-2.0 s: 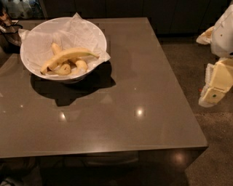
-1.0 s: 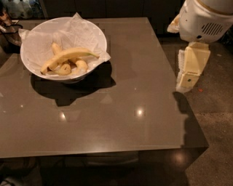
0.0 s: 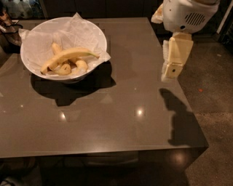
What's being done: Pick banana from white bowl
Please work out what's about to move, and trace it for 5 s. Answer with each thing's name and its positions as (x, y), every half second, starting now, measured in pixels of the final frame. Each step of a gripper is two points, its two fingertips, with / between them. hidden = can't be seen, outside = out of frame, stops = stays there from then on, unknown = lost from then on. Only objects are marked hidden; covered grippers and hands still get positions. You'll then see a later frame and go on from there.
robot gripper: (167, 80)/(153, 21) (153, 68)/(138, 14) (143, 61)/(129, 10) (133, 56)/(119, 8) (119, 51)/(105, 8) (108, 48)/(94, 7) (104, 46)/(90, 3) (92, 46)/(76, 6) (81, 46)/(64, 10) (74, 45)/(63, 18) (72, 48)/(63, 25)

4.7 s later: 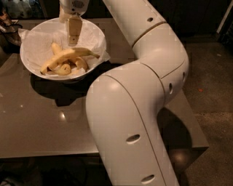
long yellow banana: (68, 57) (68, 57) (68, 57) (68, 57) (68, 57) (68, 57) (68, 57) (68, 56) (68, 56) (67, 55) (66, 48)
robot gripper: (72, 45)/(62, 21) (72, 49)/(64, 27) (71, 54)/(65, 33) (71, 57)/(66, 38) (72, 60)/(68, 41) (71, 63)/(68, 44) (70, 64)/(68, 46) (70, 63)/(69, 49) (70, 62)/(70, 52) (69, 60)/(70, 51) (69, 52)/(70, 44)

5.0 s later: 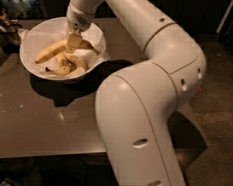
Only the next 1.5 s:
long yellow banana: (66, 48) (63, 47) (61, 46) (59, 46)
robot gripper: (69, 52)/(70, 44) (67, 52)/(68, 44) (65, 52)/(66, 43) (63, 52)/(65, 43)

